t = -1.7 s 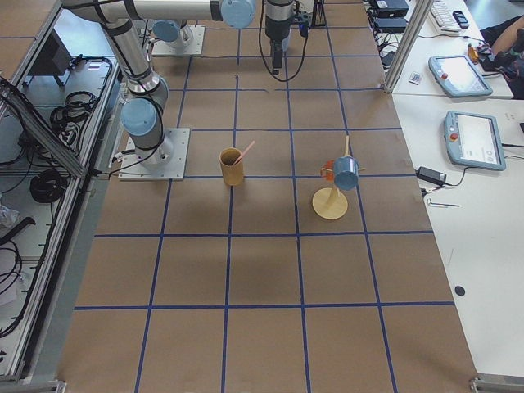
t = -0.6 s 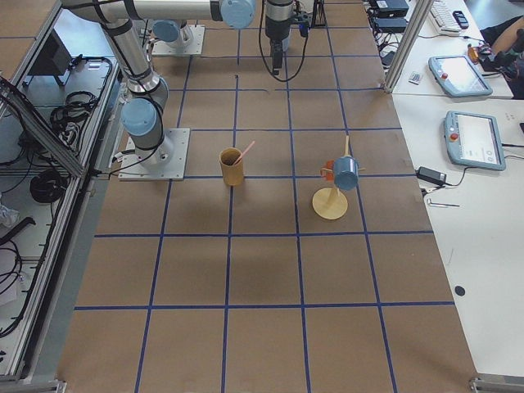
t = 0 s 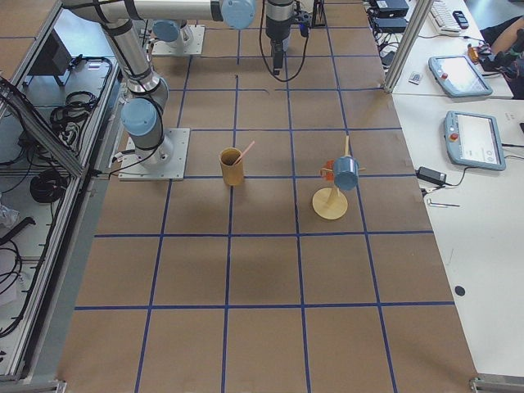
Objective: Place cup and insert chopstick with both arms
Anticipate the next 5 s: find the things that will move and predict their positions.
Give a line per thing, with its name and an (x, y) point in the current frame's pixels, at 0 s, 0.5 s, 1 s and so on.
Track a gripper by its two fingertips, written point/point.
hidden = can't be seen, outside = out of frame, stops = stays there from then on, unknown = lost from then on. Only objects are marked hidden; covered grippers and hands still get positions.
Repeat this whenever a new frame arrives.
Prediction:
light blue cup: hidden hidden hidden hidden hidden hidden (281, 38) (281, 38) (281, 38) (286, 41) (295, 53)
left gripper: (277, 75)/(277, 70) (277, 75)/(277, 71) (277, 76)/(277, 71) (278, 76)/(278, 72) (275, 98)/(276, 94) (273, 123)/(275, 119) (270, 147)/(273, 142) (263, 151)/(267, 146) (257, 155)/(261, 150) (252, 154)/(256, 151) (249, 152)/(253, 149)
right gripper: outside outside outside outside outside outside (282, 23)/(282, 18) (281, 26)/(281, 22) (280, 29)/(280, 25) (285, 33)/(285, 30) (292, 45)/(293, 42)

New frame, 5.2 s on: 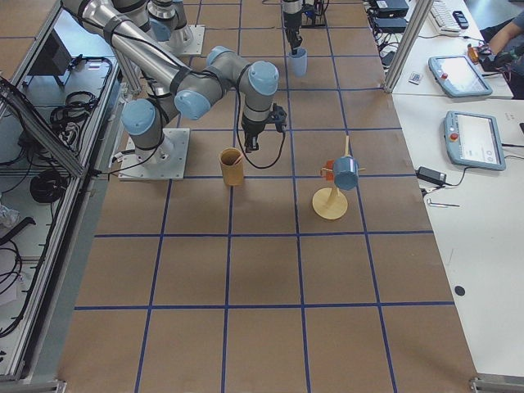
light blue cup: (298, 62) (303, 74) (302, 78) stops
pink chopstick: (239, 159) (239, 159) (241, 158) (250, 147) (261, 132) (273, 115) (290, 86) (307, 58) (312, 51) (310, 55) (308, 60)
left gripper: (248, 151)/(251, 149) (248, 150)/(251, 149) (250, 148)/(253, 146) (259, 135)/(261, 133) (270, 118)/(271, 116) (281, 99)/(283, 97) (296, 69)/(298, 67) (312, 40)/(313, 38) (315, 33)/(317, 31) (312, 38)/(314, 35) (310, 42)/(312, 40)
right gripper: (294, 54)/(296, 52) (298, 66)/(300, 64) (297, 70)/(300, 67) outside outside outside outside outside outside outside outside

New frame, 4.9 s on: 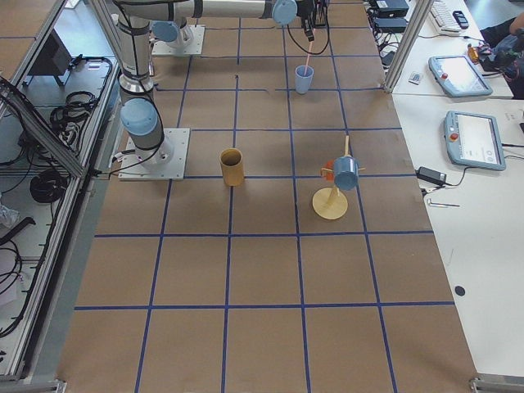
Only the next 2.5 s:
pink chopstick: (308, 59) (309, 67) (309, 75) stops
left gripper: (310, 42)/(313, 39) (308, 48)/(309, 44) (305, 53)/(306, 49) (295, 60)/(296, 56) (285, 68)/(285, 63) (274, 75)/(275, 71)

